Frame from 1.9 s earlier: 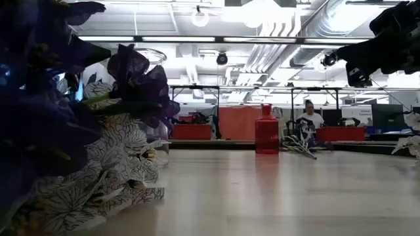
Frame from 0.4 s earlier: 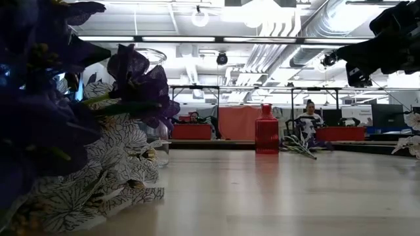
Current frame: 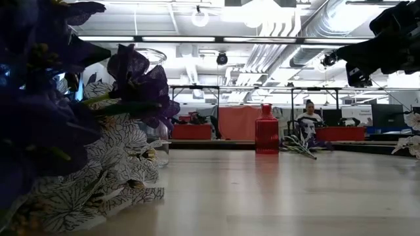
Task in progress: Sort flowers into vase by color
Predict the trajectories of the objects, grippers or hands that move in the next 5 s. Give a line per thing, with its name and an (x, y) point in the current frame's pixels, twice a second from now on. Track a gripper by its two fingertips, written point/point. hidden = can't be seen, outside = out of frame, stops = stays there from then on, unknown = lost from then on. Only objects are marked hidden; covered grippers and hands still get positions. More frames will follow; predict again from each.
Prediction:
purple flower bunch: (306, 144) (306, 144) (306, 144) (306, 144) (306, 144) (306, 144) (306, 144) (305, 141) (300, 127) (284, 103) (254, 61)
robot's right gripper: (338, 54)/(338, 54) (338, 54)/(338, 54) (338, 54)/(338, 54) (338, 54)/(338, 54) (338, 11)/(338, 11) (280, 50)/(280, 50) (301, 116)/(301, 116) (298, 145)/(312, 149) (305, 152)/(312, 153) (269, 64)/(269, 64) (250, 55)/(250, 55)

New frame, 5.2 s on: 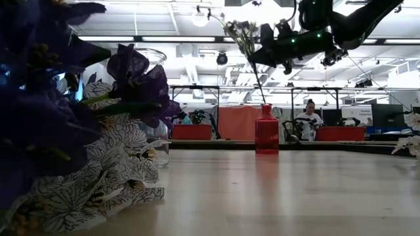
purple flower bunch: (241, 45) (238, 45) (244, 52) (255, 56) (265, 67) stops
purple flower bunch: (64, 98) (64, 98) (64, 98) (64, 98) (64, 98) (64, 98) (64, 98) (64, 98) (64, 98) (61, 99) (55, 99)
red glass vase: (266, 131) (266, 131) (273, 131) (279, 131) stops
robot's left gripper: (112, 55)/(112, 55) (112, 55)/(112, 55) (112, 55)/(112, 55) (112, 55)/(112, 55) (112, 55)/(112, 55) (112, 55)/(112, 55) (106, 25)/(106, 25) outside outside outside outside
robot's right gripper: (250, 60)/(250, 60) (247, 62)/(247, 62) (253, 71)/(254, 72) (264, 75)/(266, 76) (298, 75)/(301, 80) (327, 68)/(329, 86) (272, 13)/(274, 38) (266, 15)/(269, 38) (290, 24)/(288, 47) (291, 25)/(290, 48) (284, 30)/(286, 51)

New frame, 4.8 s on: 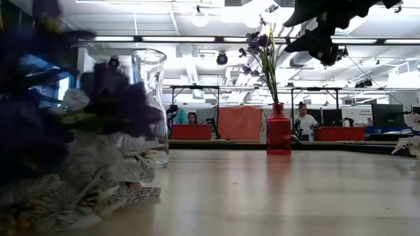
purple flower bunch: (56, 100) (54, 97) (52, 96) (50, 118) hidden hidden hidden hidden hidden hidden hidden
white flower bunch with dark veins: (80, 165) (77, 165) (75, 165) (75, 165) (79, 152) stops
robot's left gripper: outside outside outside outside outside outside outside outside outside (145, 21)/(147, 9) (152, 24)/(155, 13)
robot's right gripper: (286, 28)/(287, 50) (283, 32)/(285, 52) (283, 32)/(285, 52) (282, 33)/(285, 53) (269, 2)/(269, 26) outside outside outside outside outside (266, 31)/(266, 32)

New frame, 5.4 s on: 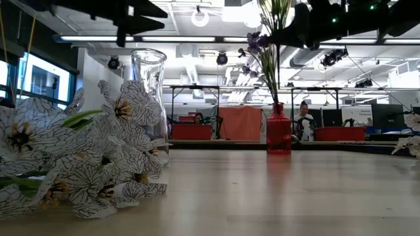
purple flower bunch: (276, 25) (288, 27) (300, 28) (306, 29) (308, 30) (310, 31) (303, 37) (290, 46) (285, 52) (280, 59) (279, 64)
robot's left gripper: (165, 26)/(168, 17) (175, 35)/(177, 26) (175, 33)/(177, 25) (173, 36)/(176, 28) (172, 38)/(174, 31) (170, 40)/(173, 33) (170, 41)/(173, 35) (169, 43)/(173, 37) (168, 40)/(171, 34) stops
robot's right gripper: (269, 41)/(270, 41) (269, 46)/(270, 47) (297, 36)/(297, 36) (304, 36)/(304, 36) (307, 41)/(307, 41) (295, 55)/(295, 56) (284, 54)/(284, 54) (278, 69)/(278, 69) (274, 78)/(275, 81) (267, 72)/(270, 79) (284, 61)/(286, 67)

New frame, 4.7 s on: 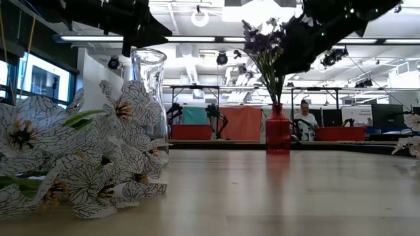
purple flower bunch: (278, 62) (279, 66) (280, 71) stops
white flower bunch: (409, 136) (409, 136) (409, 136) (409, 136) (409, 136) (409, 136) (408, 136) (406, 136) (403, 136) (297, 88) (191, 39)
robot's left gripper: (167, 39)/(171, 33) (167, 40)/(171, 34) (164, 65)/(169, 59) (148, 54)/(154, 48) (143, 46)/(149, 37) (122, 52)/(124, 45) (127, 43)/(129, 36) (135, 36)/(137, 27) (145, 3)/outside outside outside
robot's right gripper: (271, 69)/(274, 76) (289, 44)/(291, 51) (303, 14)/(309, 21) (310, 22)/(317, 34) (340, 44)/(353, 64) outside outside outside outside (282, 35)/(283, 36) outside

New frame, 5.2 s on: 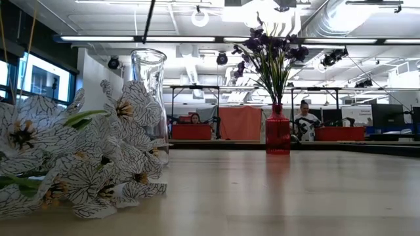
white flower bunch: (149, 20) (166, 30) (170, 36) (169, 49) (166, 59) stops
white flower bunch with dark veins: (79, 151) (79, 151) (79, 151) (79, 151) (79, 151) (79, 119) (79, 79) (79, 39) hidden hidden (152, 38)
robot's left gripper: outside outside outside (105, 13)/outside outside outside outside outside outside outside outside

